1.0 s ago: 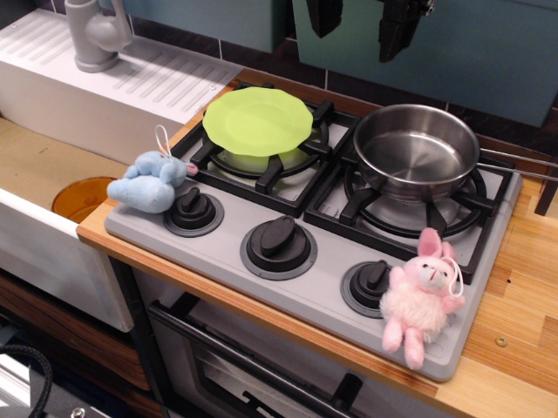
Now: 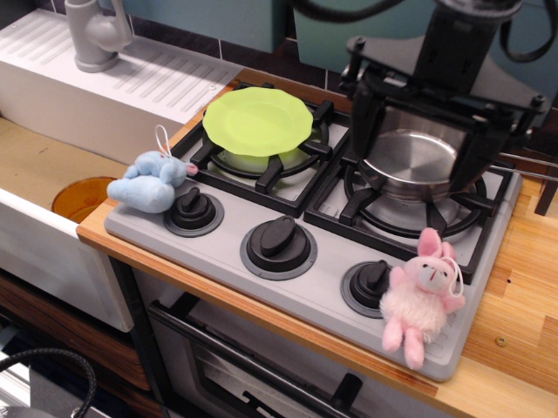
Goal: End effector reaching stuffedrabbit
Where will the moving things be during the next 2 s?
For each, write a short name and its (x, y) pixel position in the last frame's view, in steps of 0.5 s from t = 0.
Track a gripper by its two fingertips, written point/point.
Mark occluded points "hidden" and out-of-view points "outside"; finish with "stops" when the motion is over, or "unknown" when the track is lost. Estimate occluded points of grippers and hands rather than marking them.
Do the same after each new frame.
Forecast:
black robot gripper: (361, 157)/(455, 190) (417, 233)/(514, 271) (420, 259)/(506, 292) (404, 276)/(486, 309) (408, 292)/(485, 323)

